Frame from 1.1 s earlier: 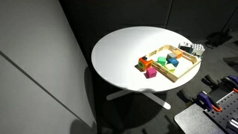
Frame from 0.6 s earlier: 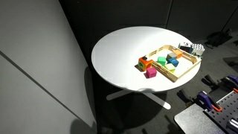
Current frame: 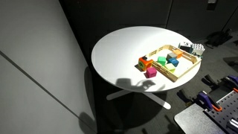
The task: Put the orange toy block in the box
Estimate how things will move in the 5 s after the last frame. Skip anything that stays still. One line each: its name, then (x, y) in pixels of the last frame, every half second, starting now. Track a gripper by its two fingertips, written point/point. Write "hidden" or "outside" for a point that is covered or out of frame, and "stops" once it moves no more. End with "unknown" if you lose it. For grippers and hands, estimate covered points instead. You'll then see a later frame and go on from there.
robot gripper: (210, 10)/(222, 0) (196, 21)/(209, 10) (188, 30)/(201, 19) (187, 34)/(201, 23) (186, 36)/(200, 25) (180, 40)/(193, 30) (168, 45)/(179, 35) (157, 50)/(166, 41) (148, 55)/(157, 46) (144, 60)/(153, 51) (143, 64)/(152, 55)

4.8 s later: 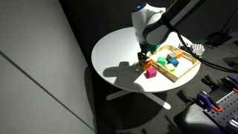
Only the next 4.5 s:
orange toy block with number: (145, 64) (146, 64) (146, 63) (146, 59) (149, 53) (158, 50) (158, 50) (156, 50) stops
robot gripper: (142, 63)/(152, 54) (143, 65)/(151, 57) (144, 64)/(150, 58) (144, 59)/(149, 54) (147, 51)/(152, 47) (157, 47)/(162, 44) (165, 44)/(174, 40) (170, 43)/(182, 36) (172, 44)/(185, 36) (174, 44)/(186, 36)

